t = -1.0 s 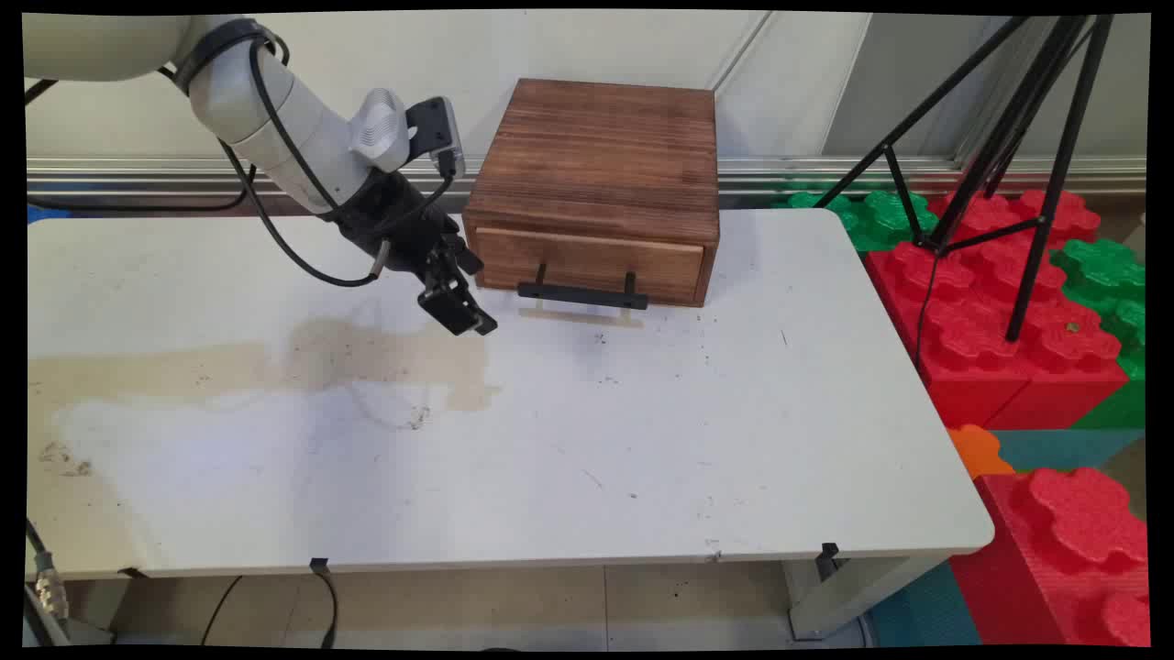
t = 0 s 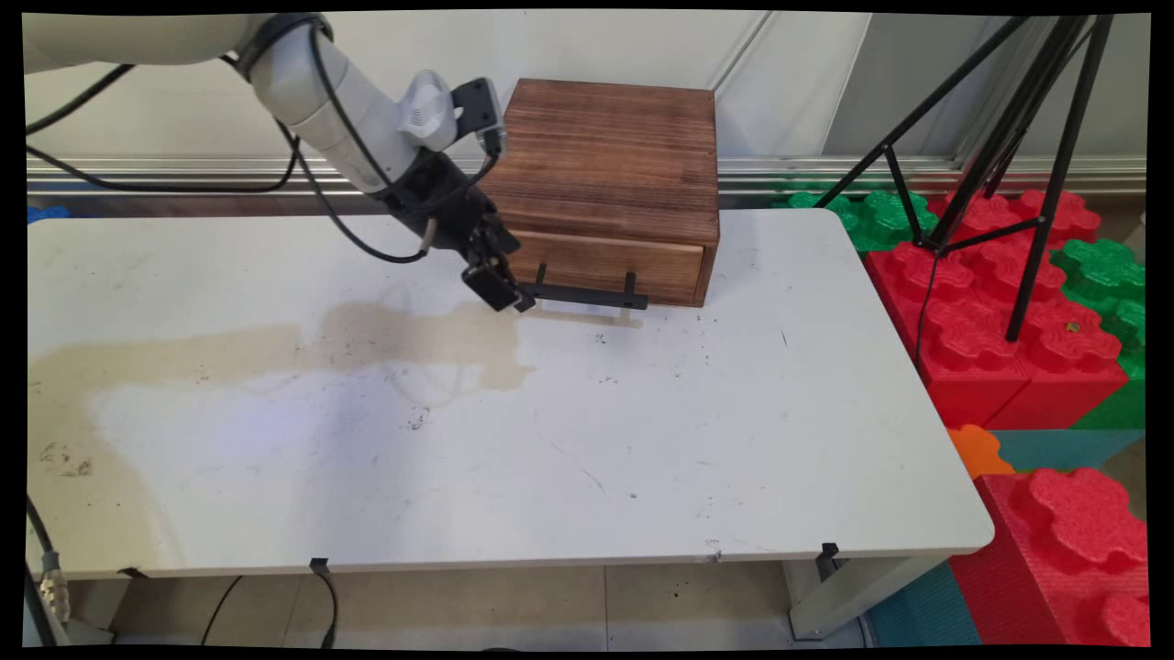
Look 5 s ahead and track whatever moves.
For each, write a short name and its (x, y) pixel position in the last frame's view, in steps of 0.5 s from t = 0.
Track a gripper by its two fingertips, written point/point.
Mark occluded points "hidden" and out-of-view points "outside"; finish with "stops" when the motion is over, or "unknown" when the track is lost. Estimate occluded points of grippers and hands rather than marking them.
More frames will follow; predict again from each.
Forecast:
wooden drawer with black handle: (596, 213) (596, 213) (596, 213) (596, 213) (596, 213) (596, 215) (596, 216) (595, 223) (594, 231) (592, 240) (590, 251)
black robot gripper: (526, 304)/(516, 246) (554, 303)/(544, 246) (573, 310)/(566, 253) (577, 324)/(575, 267) (575, 334)/(577, 277) (573, 342)/(577, 285) (571, 350)/(576, 293) (570, 362)/(575, 304) (570, 376)/(575, 315) (571, 391)/(574, 328) (573, 407)/(575, 342)

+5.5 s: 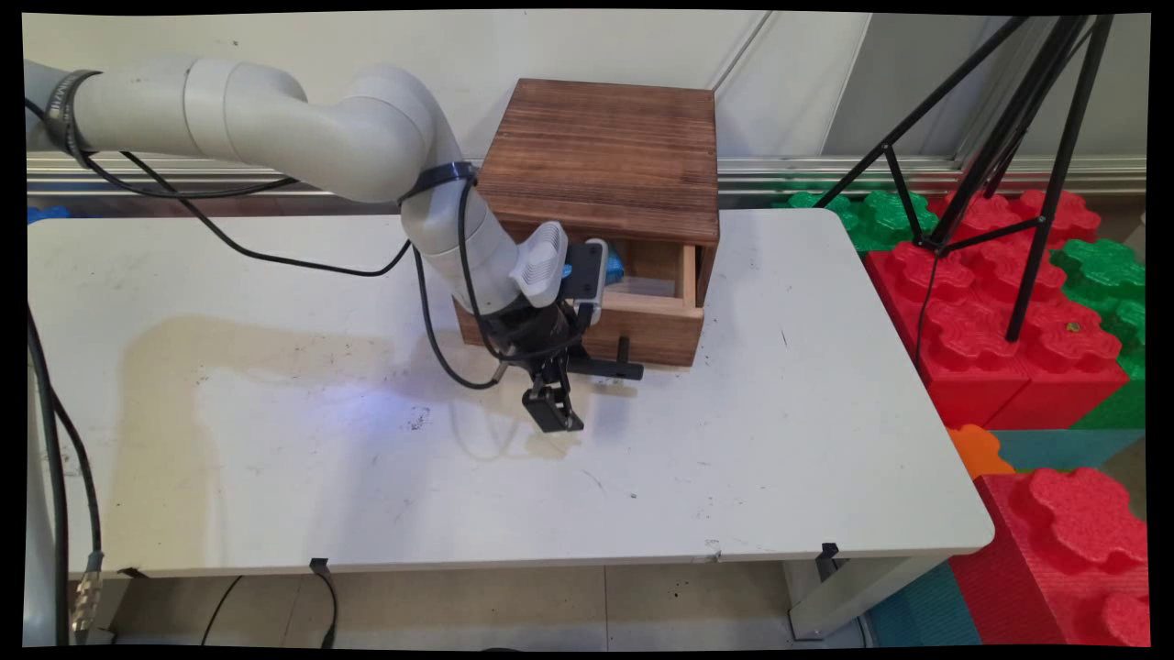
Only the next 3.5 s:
wooden drawer with black handle: (589, 262) (586, 273) (584, 283) (583, 291) (581, 301) (581, 308) (580, 315) (580, 319)
small blue packet: (589, 268) (587, 279) (586, 287) (584, 295) (582, 303) (581, 310) (580, 317) (580, 321)
black robot gripper: (574, 425)/(576, 358) (574, 442)/(576, 371) (574, 457)/(576, 384) (574, 472)/(576, 397) (575, 484)/(577, 409) (576, 495)/(578, 419) (577, 506)/(579, 428) (578, 511)/(580, 433)

